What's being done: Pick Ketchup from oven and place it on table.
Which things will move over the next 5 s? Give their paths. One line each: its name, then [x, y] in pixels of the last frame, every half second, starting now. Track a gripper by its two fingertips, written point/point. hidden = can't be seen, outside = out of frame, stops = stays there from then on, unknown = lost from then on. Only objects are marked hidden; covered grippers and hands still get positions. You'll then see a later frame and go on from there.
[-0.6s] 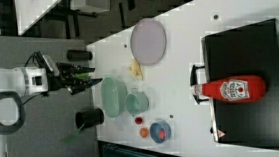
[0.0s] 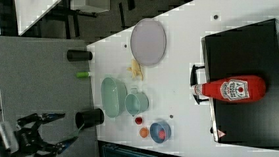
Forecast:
red plush ketchup bottle: [232, 89] [232, 89] [232, 89] [232, 89] [233, 89] [234, 89] [234, 90] [186, 84] [122, 75] [93, 76] [125, 90]
black robot gripper: [65, 115]/[78, 137] [119, 100]/[129, 126] [168, 87]/[176, 116] [203, 82]/[207, 112] [221, 79]/[223, 108] [229, 78]/[230, 106] [237, 77]/[237, 103] [190, 72]/[193, 93] [125, 66]/[132, 82] [95, 68]/[105, 80] [127, 84]/[133, 94]

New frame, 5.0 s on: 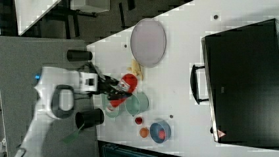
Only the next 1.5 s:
red plush ketchup bottle: [124, 90] [142, 91] [160, 92] [164, 92]
black robot gripper: [126, 84]/[132, 94] [140, 83]/[147, 95] [155, 82]/[162, 96] [136, 76]/[145, 91]

